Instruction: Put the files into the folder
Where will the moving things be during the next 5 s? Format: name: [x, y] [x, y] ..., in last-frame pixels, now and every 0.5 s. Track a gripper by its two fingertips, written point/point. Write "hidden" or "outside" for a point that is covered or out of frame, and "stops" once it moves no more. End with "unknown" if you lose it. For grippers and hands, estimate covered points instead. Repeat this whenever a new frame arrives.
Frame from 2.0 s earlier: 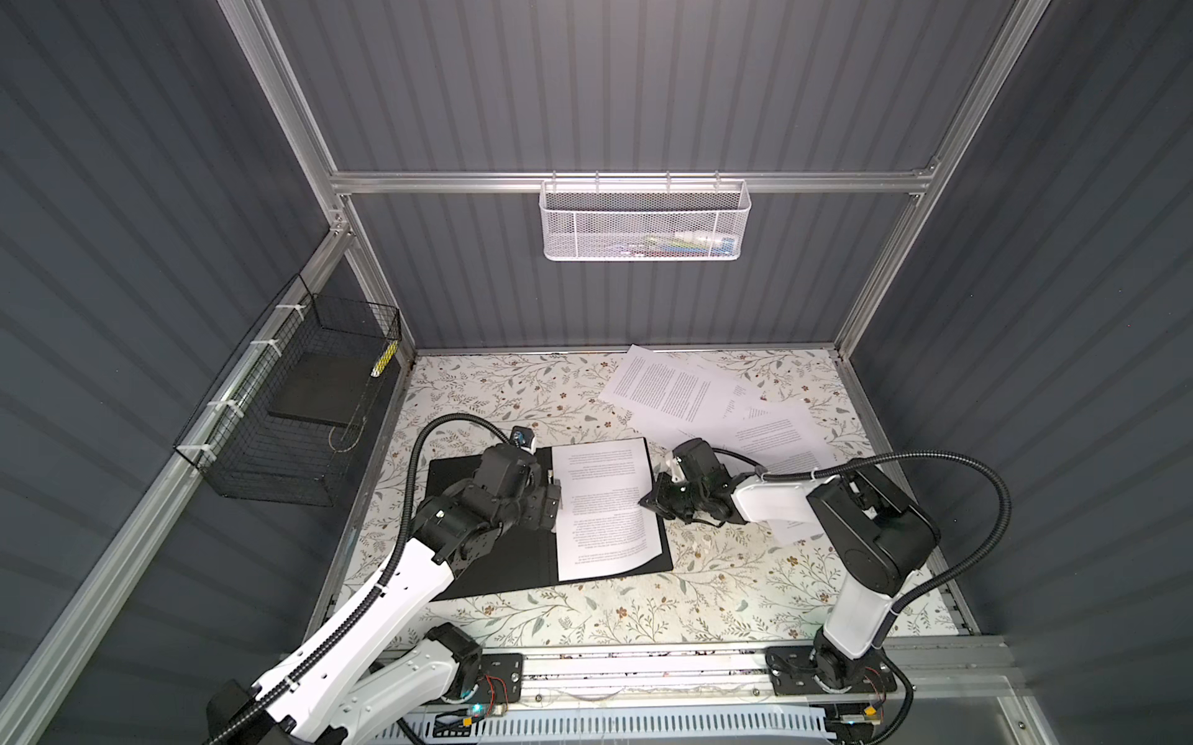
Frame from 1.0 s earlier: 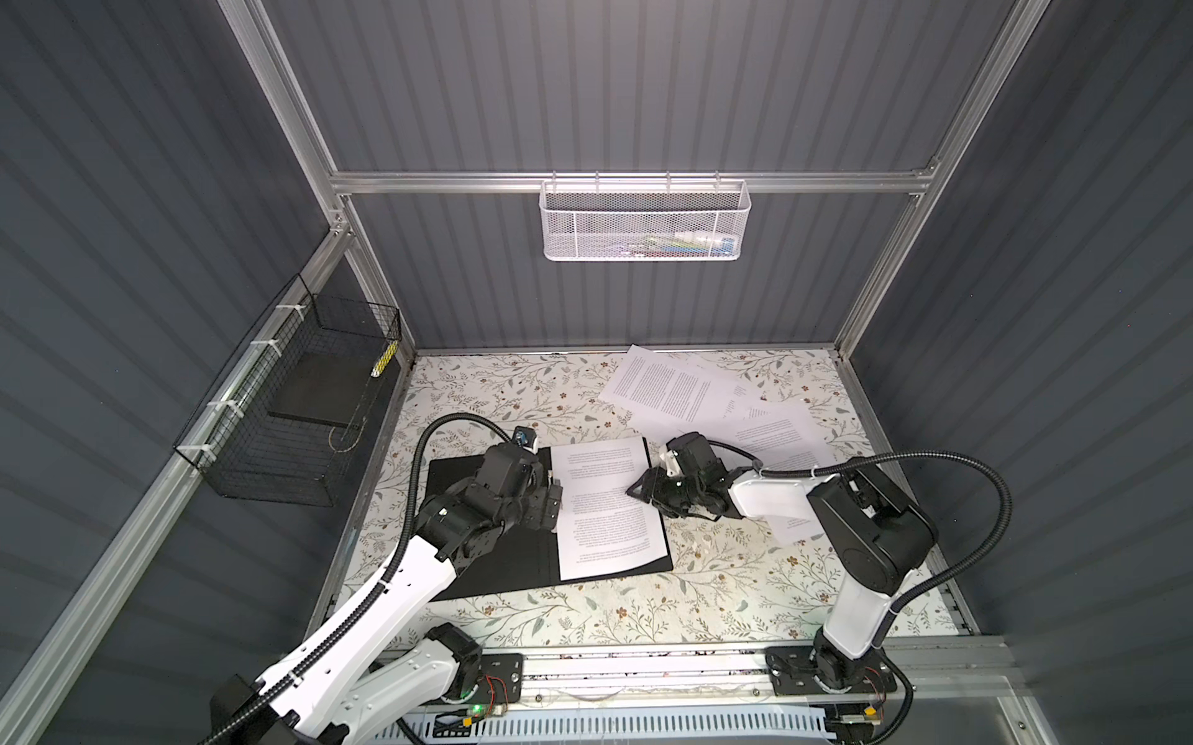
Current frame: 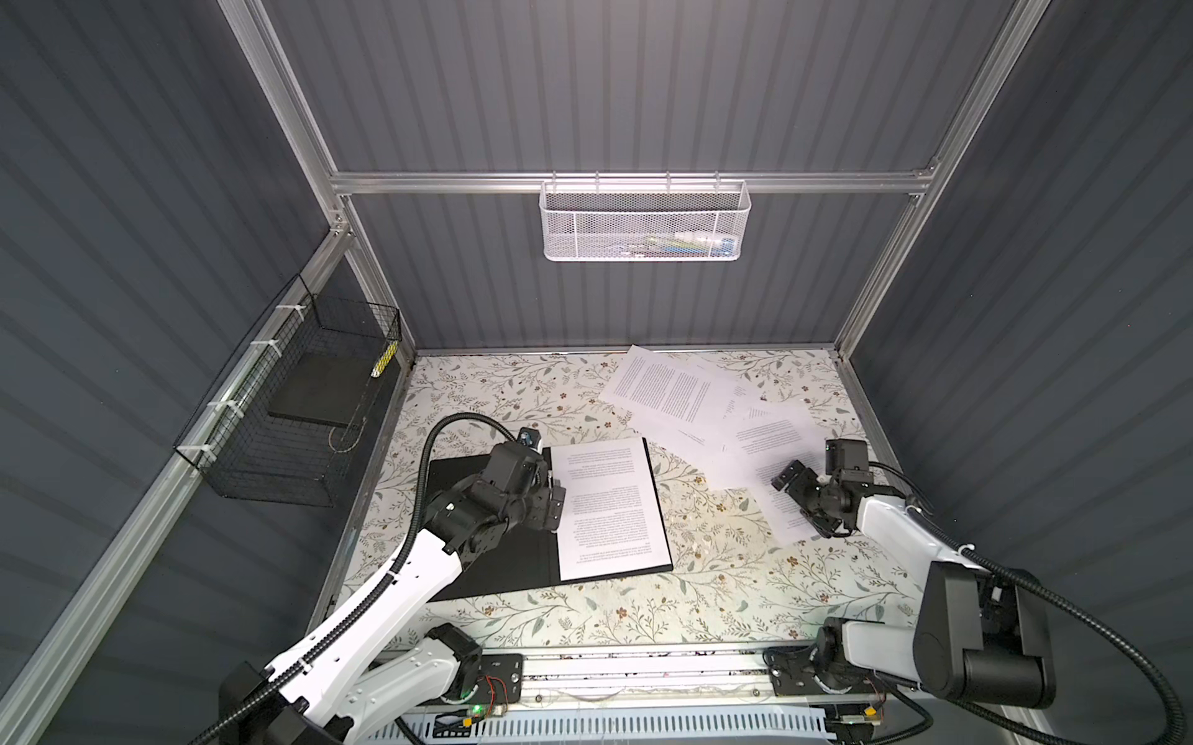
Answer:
printed paper sheet: [783, 471] [770, 473] [757, 475] [740, 501] [740, 501] [740, 501] [740, 501] [738, 499] [738, 487] [736, 479] [736, 475]
robot's left gripper: [509, 485]/[558, 497] [511, 486]/[561, 498] [531, 470]/[579, 481] [597, 469]/[638, 481] [679, 498]/[717, 513] [698, 518]/[735, 531] stops
robot's right gripper: [774, 480]/[807, 513] [759, 475]/[787, 508] [704, 494]/[733, 523] [714, 468]/[744, 496] [759, 447]/[790, 477] [774, 426]/[803, 456] [771, 417]/[797, 446] [767, 419]/[792, 448] [761, 436]/[785, 467] [756, 452]/[777, 486] [758, 451]/[773, 484]

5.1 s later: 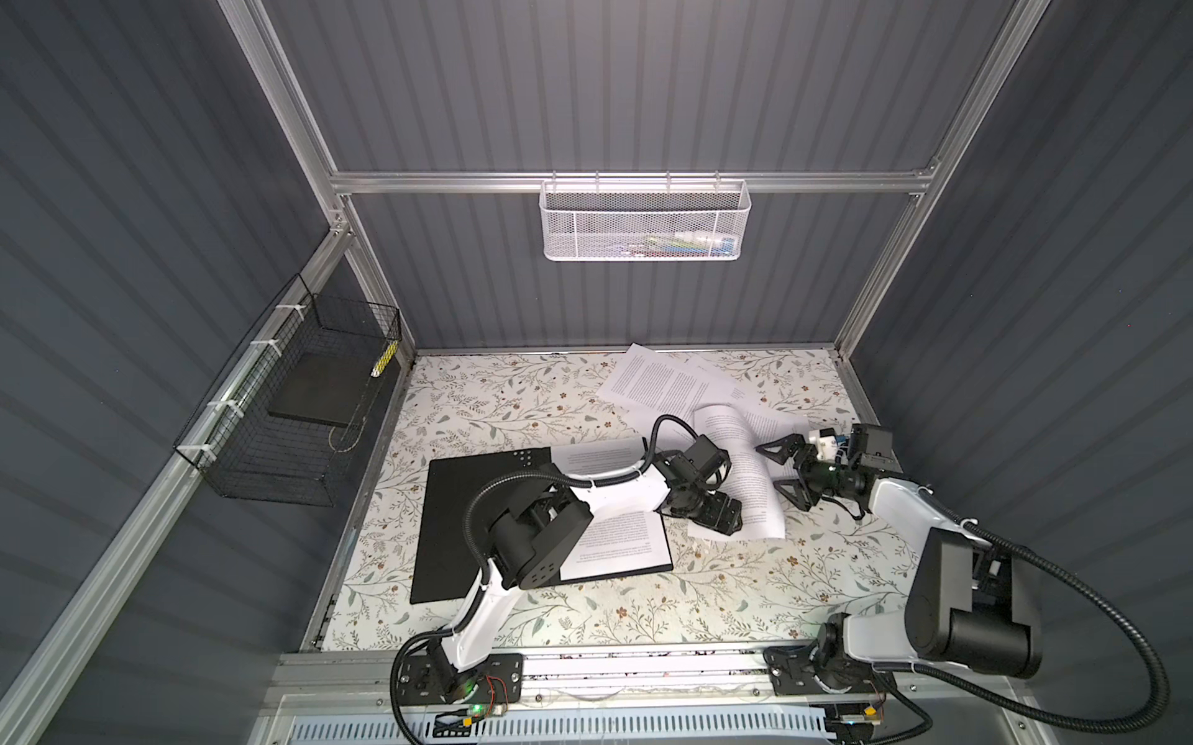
printed paper sheet: [736, 475] [733, 475] [734, 481] [741, 478] [747, 475] [747, 476] [746, 476] [746, 477] [746, 475] [752, 460] [755, 434]
robot's left gripper: [703, 516]/[740, 528] [703, 516]/[739, 527] [705, 515]/[740, 527] [705, 515]/[741, 527] [706, 515]/[741, 527] [707, 514]/[742, 526] [704, 513]/[738, 526] [702, 514]/[736, 528] [704, 512]/[738, 526] [687, 485]/[727, 503] [595, 450]/[644, 470]
robot's right gripper: [758, 449]/[772, 483] [757, 448]/[767, 483] [756, 465]/[767, 500] [758, 474]/[771, 510] [761, 474]/[777, 510] [765, 466]/[782, 502] [769, 451]/[782, 485] [772, 452]/[780, 473] [775, 466]/[776, 468] [791, 442]/[791, 443] [759, 423]/[760, 423]

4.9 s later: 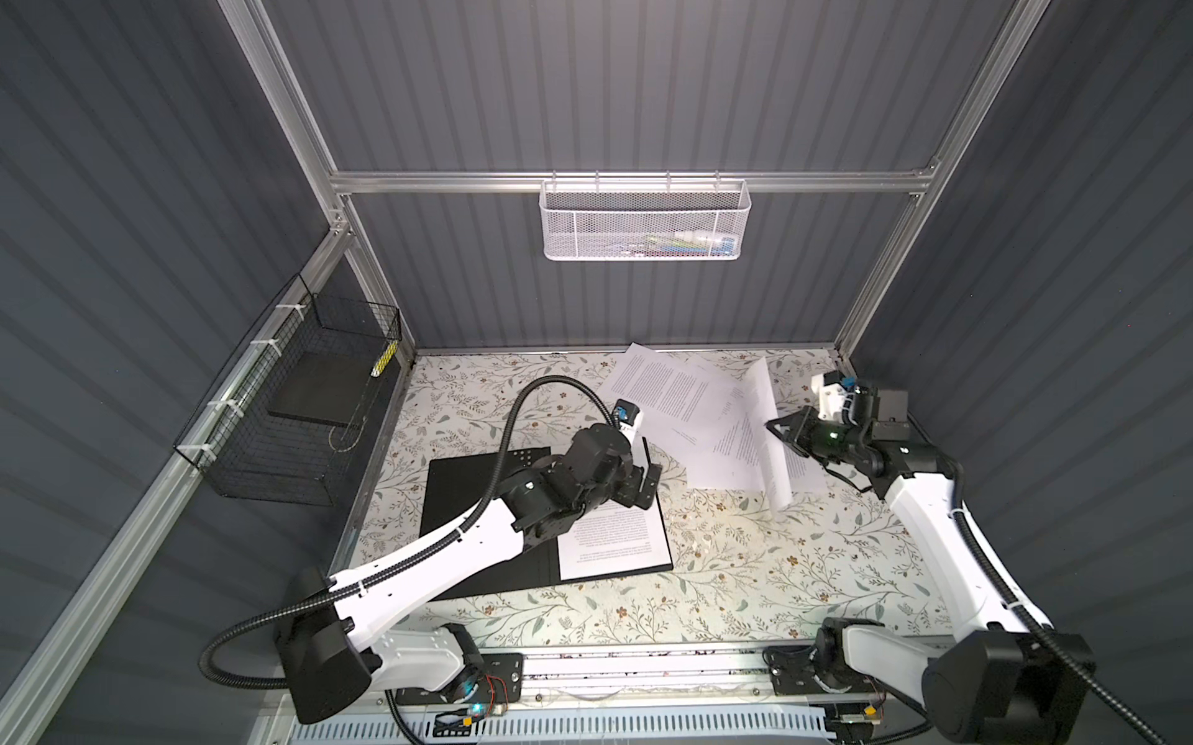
printed paper sheet: [766, 434] [682, 437] [627, 458] [613, 497] [609, 501] stops
robot's left gripper: [611, 447]/[659, 468] [521, 462]/[575, 474] [509, 476]/[563, 489] [517, 479]/[569, 494] [533, 490]/[583, 509] stops
robot's right gripper: [769, 425]/[770, 426] [654, 420]/[654, 421] [665, 460]/[666, 461] [655, 476]/[656, 476] [647, 479]/[647, 479] [644, 480]/[645, 481] [642, 484]/[642, 485] [640, 484]/[640, 485] [638, 485]/[639, 485] [634, 482]/[643, 489] [628, 482]/[646, 494]

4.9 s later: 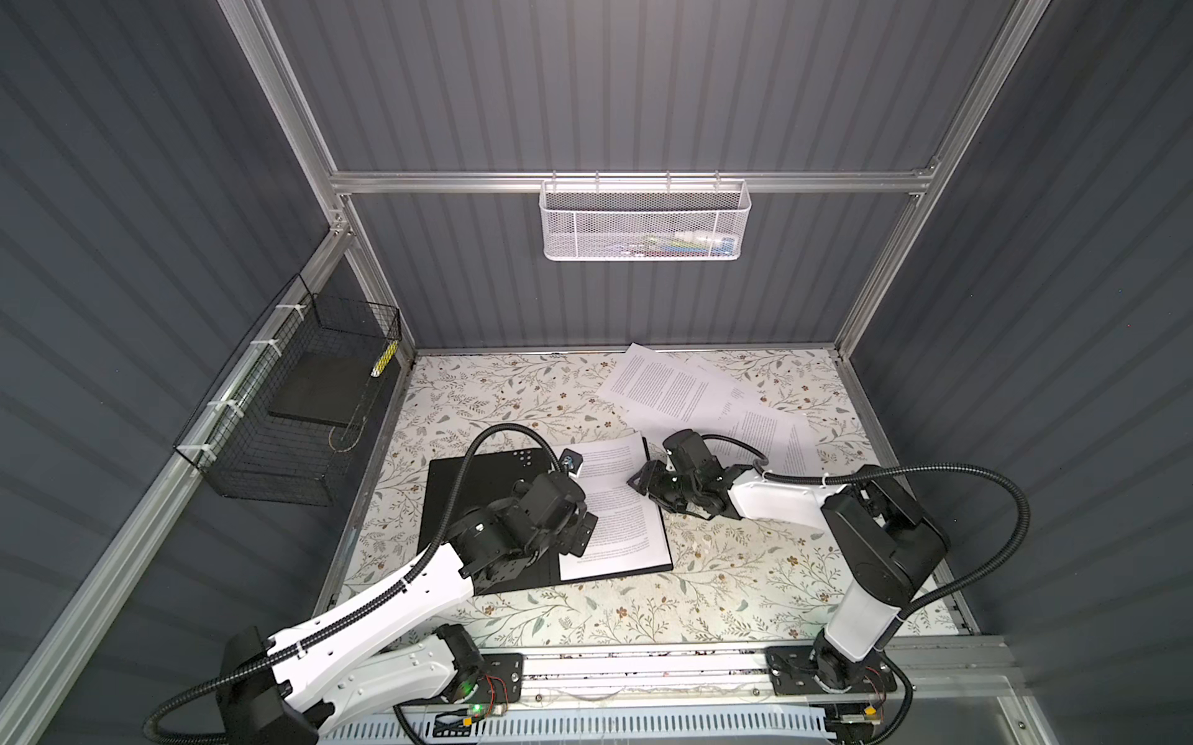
printed paper sheet: [753, 449] [753, 449] [753, 449] [753, 449] [753, 449] [754, 450] [755, 453] [757, 456] [758, 473] [759, 495] [761, 516]
printed paper sheet: [705, 427] [705, 427] [705, 427] [705, 427] [705, 427] [705, 427] [707, 428] [708, 428] [713, 434] [718, 440] [723, 447]
robot's left gripper: [540, 494]/[587, 517] [540, 494]/[587, 517] [540, 494]/[587, 517] [540, 494]/[587, 517] [589, 493]/[634, 511] [660, 472]/[702, 485] [701, 470]/[736, 480] [708, 475]/[742, 486] [727, 524]/[761, 541] [743, 541]/[780, 562] [711, 495]/[747, 509]
robot's right gripper: [629, 482]/[646, 493] [628, 484]/[649, 496] [629, 488]/[657, 501] [684, 458]/[722, 478] [757, 457]/[794, 483] [765, 453]/[799, 482] [766, 452]/[798, 482] [772, 461]/[801, 494] [790, 463]/[818, 500] [803, 474]/[830, 512] [811, 479]/[836, 519]

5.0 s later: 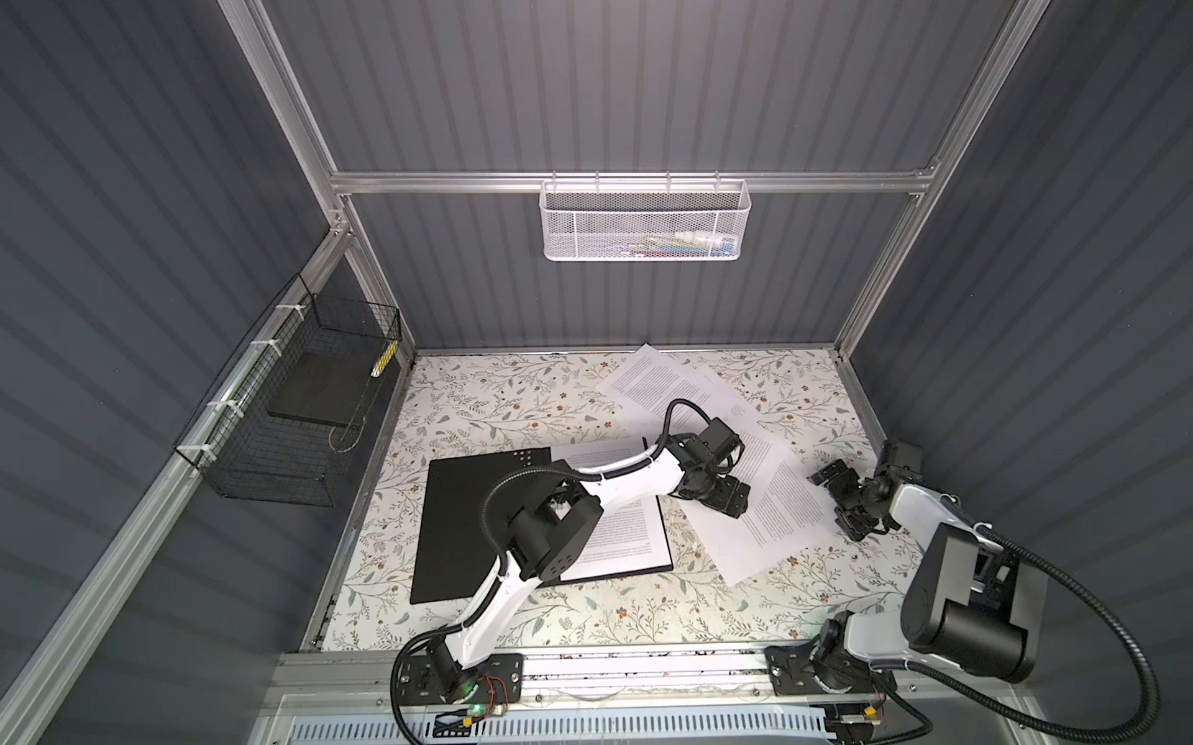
printed paper sheet: [761, 516] [757, 512] [749, 506] [740, 499] [747, 502] [752, 503] [754, 508] [757, 505] [765, 498] [782, 484] [799, 471]
robot's left gripper: [711, 495]/[747, 509] [709, 500]/[744, 515] [708, 500]/[744, 515] [710, 500]/[746, 513] [712, 498]/[749, 511] [712, 494]/[749, 505] [705, 494]/[742, 501] [702, 495]/[740, 498] [703, 494]/[741, 498] [701, 493]/[742, 504] [699, 438]/[742, 458]
robot's right gripper: [811, 479]/[836, 519] [813, 468]/[835, 508] [800, 458]/[816, 497] [779, 474]/[791, 514] [774, 482]/[783, 524] [772, 490]/[781, 533] [781, 508]/[789, 541] [789, 516]/[792, 535] [796, 516]/[796, 517] [809, 491]/[810, 492] [823, 458]/[823, 459]

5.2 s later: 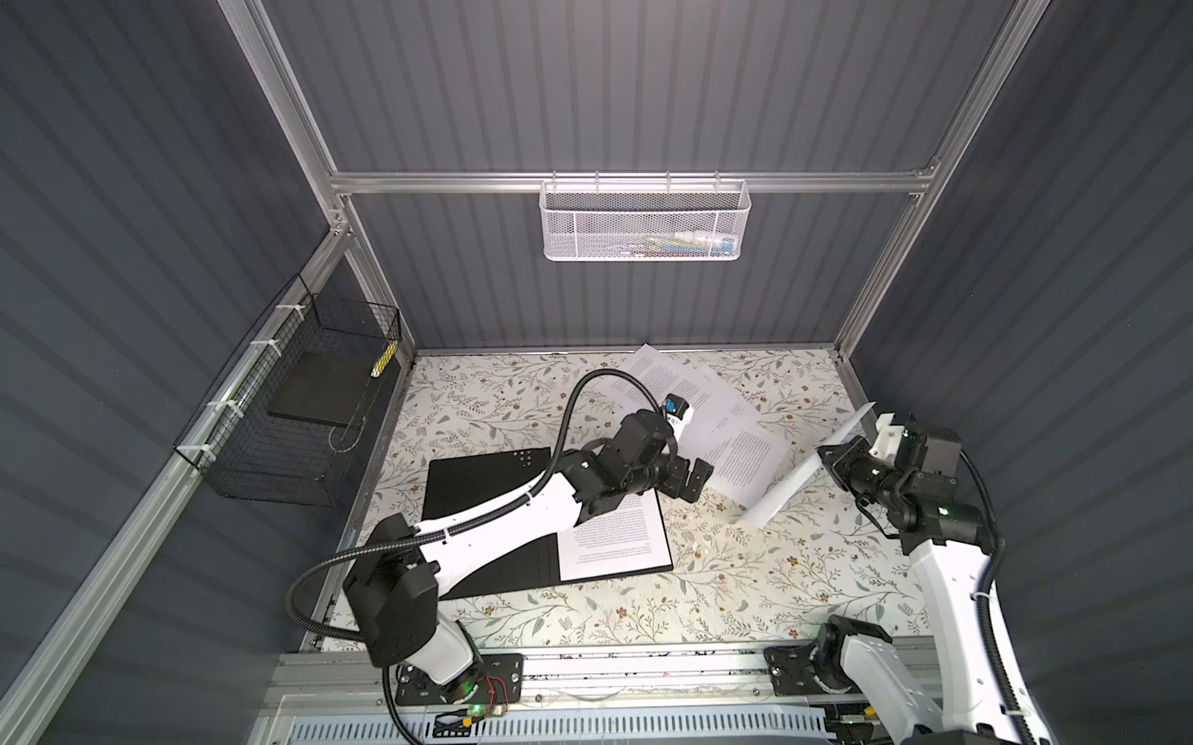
printed paper sheet: [805, 466] [761, 438] [650, 418] [623, 461] [616, 497] [609, 501] stops
robot's left gripper: [666, 446]/[710, 467] [584, 446]/[633, 470] [514, 465]/[567, 484] [516, 474]/[567, 493] [529, 479]/[577, 503] [539, 485]/[585, 512] stops
robot's right gripper: [820, 449]/[821, 450] [757, 412]/[758, 412] [642, 393]/[643, 393] [658, 448]/[659, 449] [646, 466]/[647, 466] [639, 474]/[639, 474] [636, 473]/[637, 473] [635, 473]/[636, 473] [633, 474]/[634, 475] [629, 474]/[636, 477] [630, 470]/[655, 478]

